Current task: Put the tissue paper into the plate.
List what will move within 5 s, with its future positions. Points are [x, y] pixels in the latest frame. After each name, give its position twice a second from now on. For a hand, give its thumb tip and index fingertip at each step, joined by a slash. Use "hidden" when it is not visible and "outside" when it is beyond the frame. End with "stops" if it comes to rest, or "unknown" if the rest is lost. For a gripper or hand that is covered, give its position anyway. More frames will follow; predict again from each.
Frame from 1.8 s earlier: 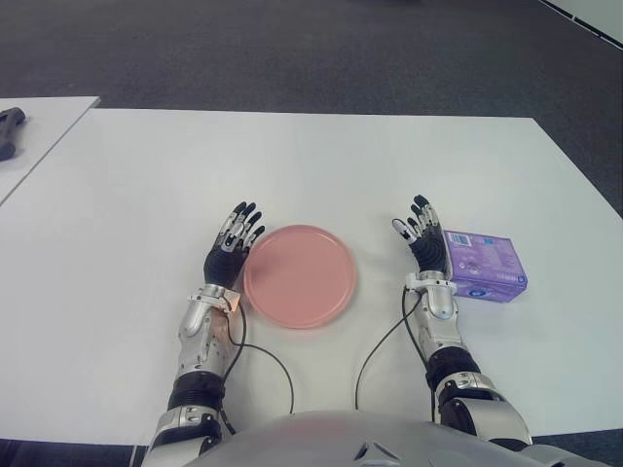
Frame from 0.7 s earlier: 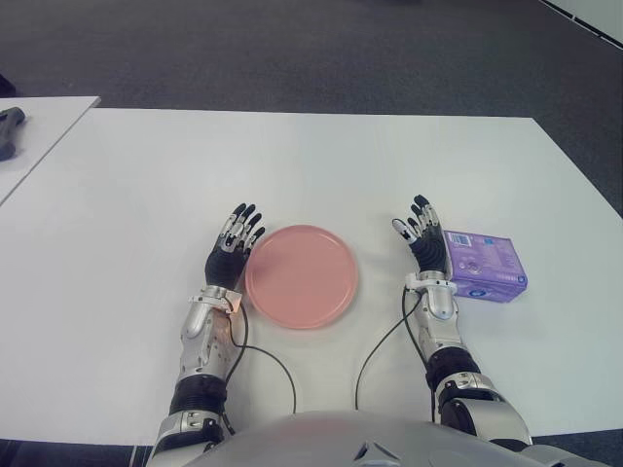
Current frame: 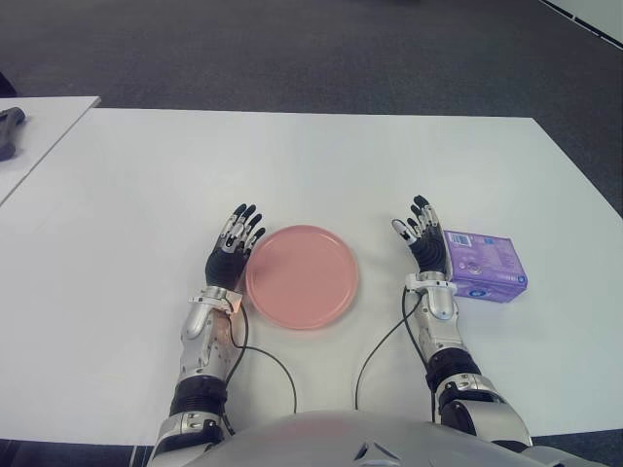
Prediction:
purple tissue pack: [480, 266] [480, 266] [481, 266] [485, 266] [490, 266] [491, 264] stops
left robot hand: [263, 229]/[244, 204] [262, 229]/[243, 204] [261, 227]/[242, 203] [261, 224]/[243, 201] [262, 221]/[245, 198] [264, 215]/[249, 192] [266, 209]/[253, 187] stops
right robot hand: [394, 221]/[419, 197] [394, 221]/[417, 197] [394, 222]/[417, 197] [399, 222]/[422, 197] [404, 214]/[428, 184] [405, 191]/[431, 149] [405, 168]/[434, 114] [403, 171]/[432, 118] [404, 170]/[432, 118] [405, 170]/[433, 119] [452, 149]/[478, 91]

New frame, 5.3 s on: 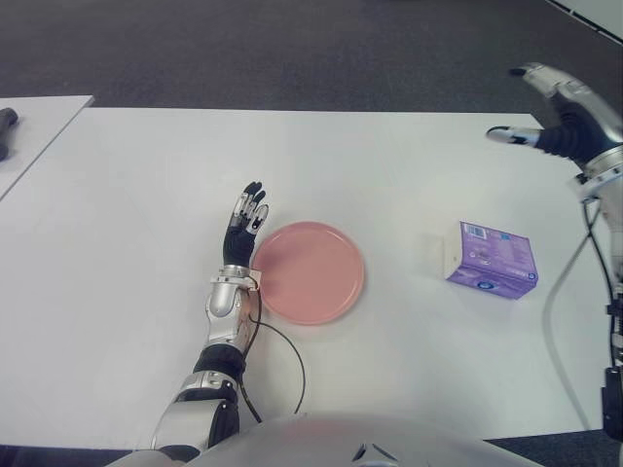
right robot hand: [488, 133]/[512, 71] [486, 134]/[511, 75] [487, 144]/[510, 88] [486, 158]/[505, 105] [484, 167]/[499, 117] [488, 178]/[498, 129] [488, 194]/[494, 145] [483, 210]/[489, 160] [479, 226]/[484, 174] [477, 243]/[479, 190] [475, 256]/[475, 204]

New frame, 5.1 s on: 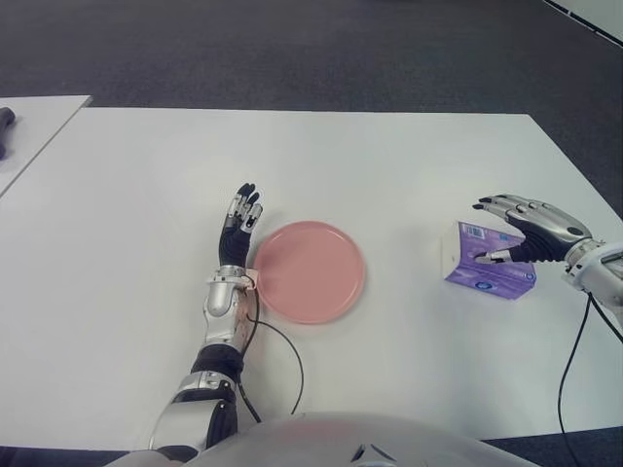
purple tissue pack: [492, 260] [493, 261] [494, 262] [495, 263] [495, 267] [489, 265] [474, 264] [463, 265] [464, 265] [463, 265] [464, 259]
right robot hand: [475, 259]/[474, 206] [476, 270]/[476, 226] [474, 271]/[475, 231] [474, 273]/[476, 232] [475, 277]/[477, 235] [466, 280]/[471, 232] [447, 284]/[460, 230] [434, 288]/[453, 230] [432, 288]/[454, 230] [430, 287]/[453, 231] [432, 278]/[454, 228]

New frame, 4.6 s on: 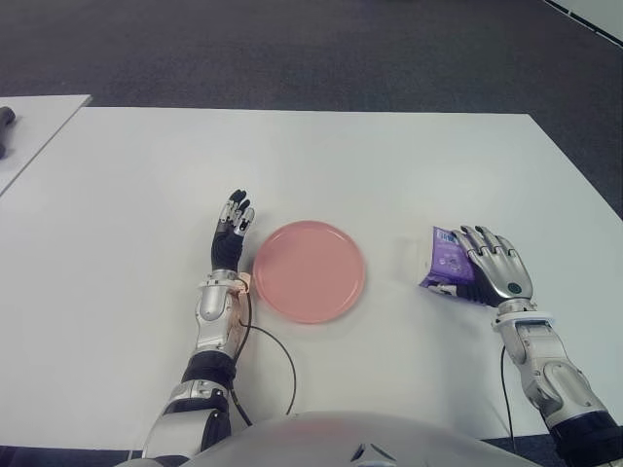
purple tissue pack: [462, 266] [464, 257] [459, 251] [456, 253] [453, 256] [448, 247] [437, 227] [405, 189] [373, 152] [315, 163] [290, 193]
right robot hand: [429, 287]/[453, 232] [433, 276]/[455, 227] [428, 264]/[452, 222] [425, 266]/[450, 224] [423, 268]/[448, 226] [417, 258]/[445, 217] [404, 237]/[436, 195] [373, 203]/[409, 154] [342, 169]/[383, 113] [284, 186]/[322, 123] [265, 220]/[284, 157]

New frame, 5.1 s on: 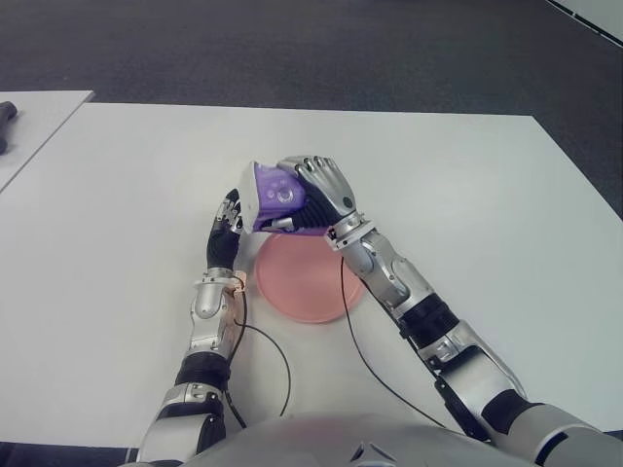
purple tissue pack: [287, 199] [296, 223] [303, 240] [307, 238] [309, 238] [313, 243] [322, 249] [326, 253] stops
right robot hand: [263, 227]/[278, 164] [273, 247]/[284, 190] [281, 262]/[289, 210] [283, 259]/[293, 208] [286, 259]/[295, 208] [293, 264]/[297, 212] [306, 270]/[303, 218] [309, 271]/[306, 221] [311, 275]/[306, 224] [310, 276]/[296, 216] [310, 275]/[298, 211]

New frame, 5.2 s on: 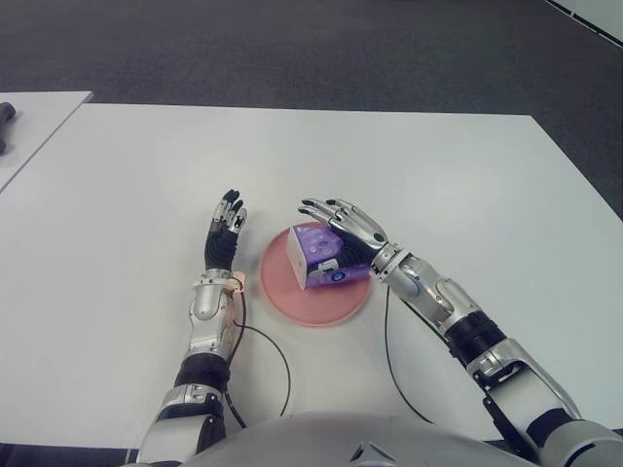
purple tissue pack: [328, 256] [328, 254] [335, 240] [359, 201] [368, 194] [365, 195] [341, 221] [309, 256] [305, 261] stops
right robot hand: [310, 274]/[299, 209] [311, 271]/[300, 205] [319, 256]/[308, 189] [346, 210]/[338, 143] [360, 196]/[358, 135] [358, 200]/[357, 136] [332, 221]/[333, 158] [295, 250]/[294, 189] [281, 272]/[275, 206] [288, 265]/[281, 198] [301, 241]/[299, 176]

